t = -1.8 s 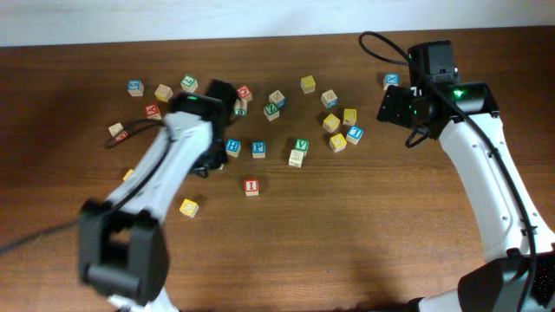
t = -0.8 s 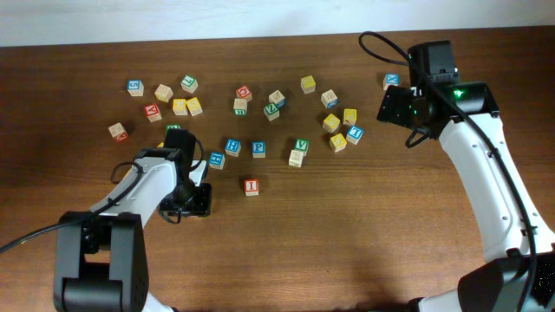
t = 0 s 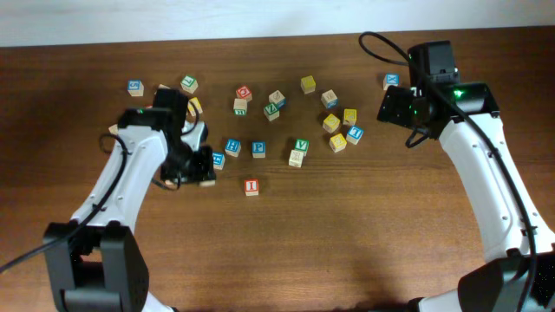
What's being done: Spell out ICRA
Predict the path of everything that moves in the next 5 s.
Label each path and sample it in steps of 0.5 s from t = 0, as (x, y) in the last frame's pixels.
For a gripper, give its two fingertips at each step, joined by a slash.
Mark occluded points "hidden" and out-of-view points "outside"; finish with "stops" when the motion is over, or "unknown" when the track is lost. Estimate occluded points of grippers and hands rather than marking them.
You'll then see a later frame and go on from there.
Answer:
yellow C block: (206, 179) hidden hidden hidden hidden (272, 186) stops
robot's left gripper: (203, 181)/(210, 180) (268, 170)/(275, 170) (268, 185)/(276, 184) (265, 187)/(276, 186) (263, 187)/(277, 185) (258, 144)/(274, 141) (115, 167)/(153, 142) (161, 121)/(190, 109) (164, 122)/(195, 120) (167, 131)/(181, 130) (170, 134)/(177, 134)

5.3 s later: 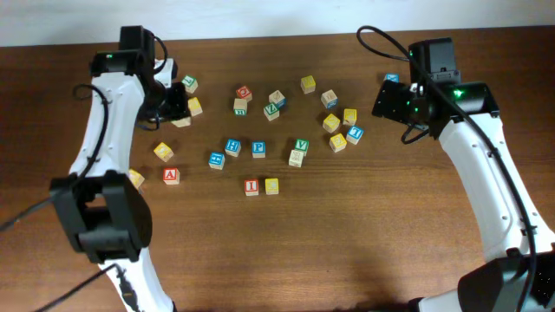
green R block: (180, 119) (288, 171) (296, 184) (294, 186) stops
robot's left gripper: (178, 117)/(185, 115) (290, 166)/(297, 165) (288, 181)/(295, 181) (288, 183)/(300, 182) (288, 182)/(300, 182) (288, 166)/(300, 165) (159, 110)/(184, 96) (114, 162)/(150, 142) (132, 184)/(161, 170) (147, 177)/(176, 169) (155, 178)/(180, 172)

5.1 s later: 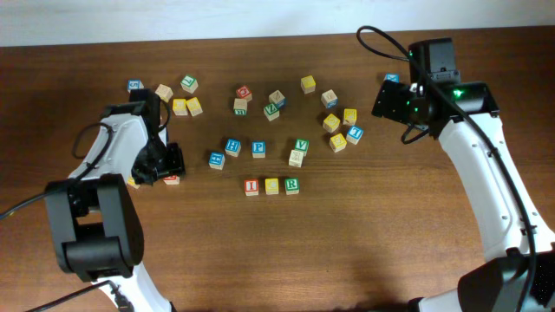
red A block: (172, 176) (172, 177) (173, 179) (245, 161) hidden hidden hidden hidden hidden (310, 184) (310, 184)
robot's left gripper: (155, 182)/(180, 176) (164, 177)/(182, 173) (169, 182)/(177, 181) (231, 159)/(239, 157) (307, 171)/(316, 170) (305, 180)/(315, 181) (305, 184)/(316, 184) (303, 185)/(317, 185) (307, 166)/(322, 166) (188, 148)/(203, 145) (193, 188)/(202, 184)
robot's right gripper: (382, 103)/(425, 118) (382, 103)/(425, 118) (382, 103)/(425, 118) (382, 103)/(425, 118) (382, 103)/(425, 118) (382, 103)/(425, 118) (382, 103)/(425, 118) (382, 103)/(425, 118) (382, 103)/(425, 118) (382, 103)/(425, 118) (369, 141)/(392, 149)

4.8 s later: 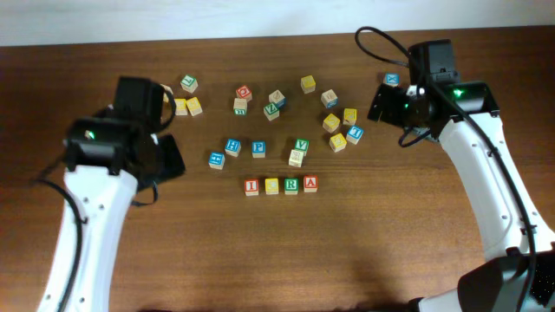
robot's left gripper: (151, 175)/(173, 166) (226, 190)/(226, 190) (240, 189)/(240, 189) (246, 190)/(246, 190) (252, 190)/(252, 190) (252, 188)/(252, 188) (239, 178)/(239, 178) (273, 160)/(273, 160) (274, 173)/(274, 173) (275, 171)/(275, 171) (248, 187)/(248, 187)
robot's right gripper: (373, 112)/(415, 127) (353, 169)/(356, 169) (322, 181)/(322, 181) (312, 182)/(312, 182) (307, 182)/(307, 182) (308, 185)/(309, 185) (329, 180)/(332, 181) (355, 159)/(361, 160) (354, 159)/(361, 160) (355, 161)/(361, 162) (323, 175)/(329, 176)

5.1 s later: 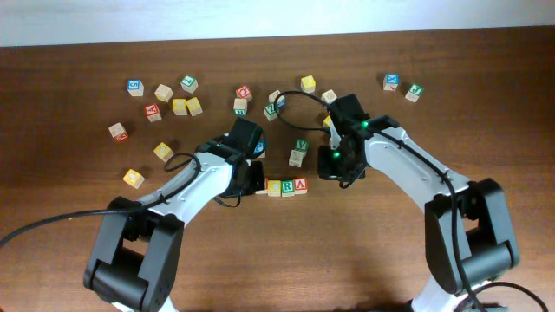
robot's left gripper: (250, 187)/(250, 187) (250, 187)/(250, 187) (245, 168)/(245, 168) (256, 174)/(256, 174) (258, 176)/(258, 176) (180, 174)/(219, 162) (153, 228)/(200, 213) stops
robot's right gripper: (321, 175)/(327, 176) (306, 186)/(310, 187) (325, 176)/(335, 178) (327, 176)/(338, 177) (329, 176)/(337, 177) (358, 178)/(405, 181) (387, 227)/(434, 227) (401, 210)/(448, 216) (390, 206)/(433, 204) (372, 192)/(413, 184) (379, 191)/(423, 185)

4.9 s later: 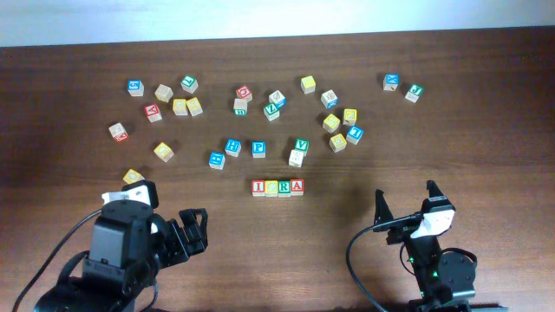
robot's left gripper: (153, 229)/(200, 213) (153, 229)/(200, 213) (154, 210)/(203, 198) (143, 191)/(194, 199) (146, 193)/(195, 196) (131, 201)/(178, 195) stops

